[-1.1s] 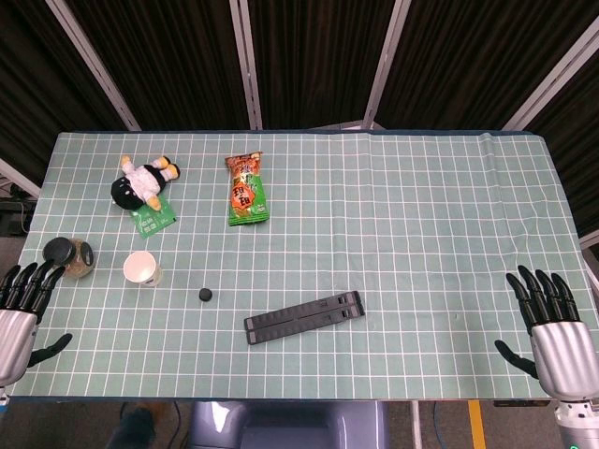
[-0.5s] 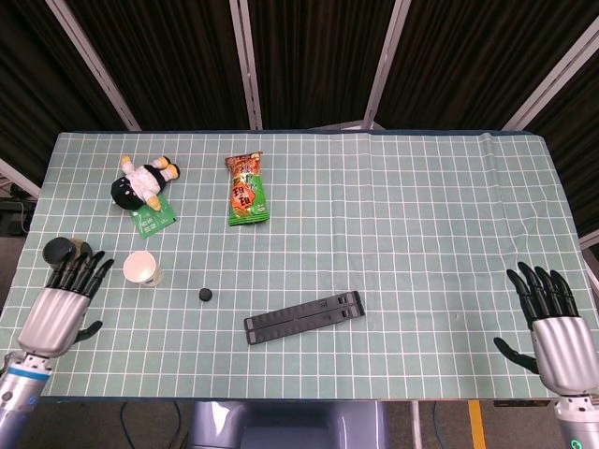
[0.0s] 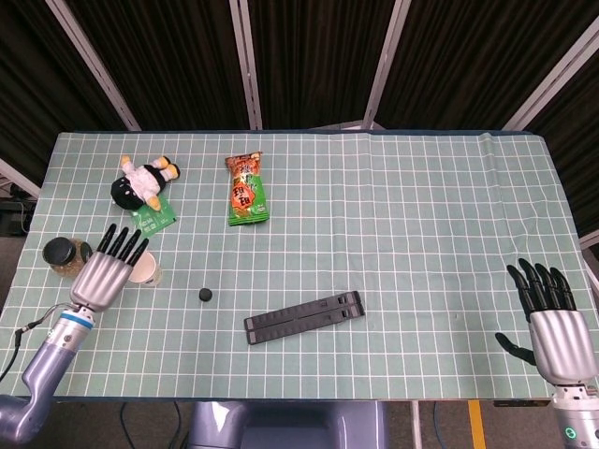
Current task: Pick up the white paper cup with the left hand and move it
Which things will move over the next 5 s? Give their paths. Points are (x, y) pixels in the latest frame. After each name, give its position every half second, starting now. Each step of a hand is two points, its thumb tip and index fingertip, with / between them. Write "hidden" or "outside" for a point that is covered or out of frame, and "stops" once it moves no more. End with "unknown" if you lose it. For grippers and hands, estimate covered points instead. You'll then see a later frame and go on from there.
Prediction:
white paper cup: (142, 269) (142, 269) (144, 269) (150, 268) (145, 267) (144, 259) (147, 253) (148, 253) (148, 253) (154, 257) (173, 264)
left robot hand: (131, 284)/(148, 239) (150, 281)/(169, 243) (146, 282)/(158, 253) (152, 280)/(149, 254) (149, 281)/(145, 251) (143, 283)/(137, 225) (144, 280)/(156, 228) (155, 271)/(172, 233) (157, 268)/(171, 236) (163, 271)/(176, 239) (181, 275)/(184, 247)

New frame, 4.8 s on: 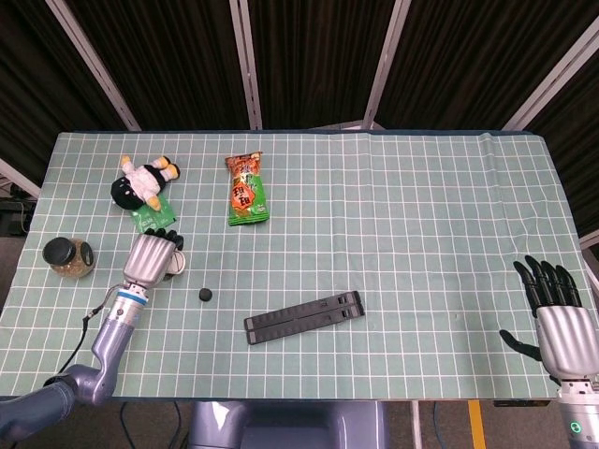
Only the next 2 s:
white paper cup: (168, 261) (182, 268) (199, 283) stops
left robot hand: (172, 274)/(182, 245) (194, 276)/(187, 249) (208, 287)/(203, 260) (209, 290)/(201, 254) (200, 289)/(180, 226)

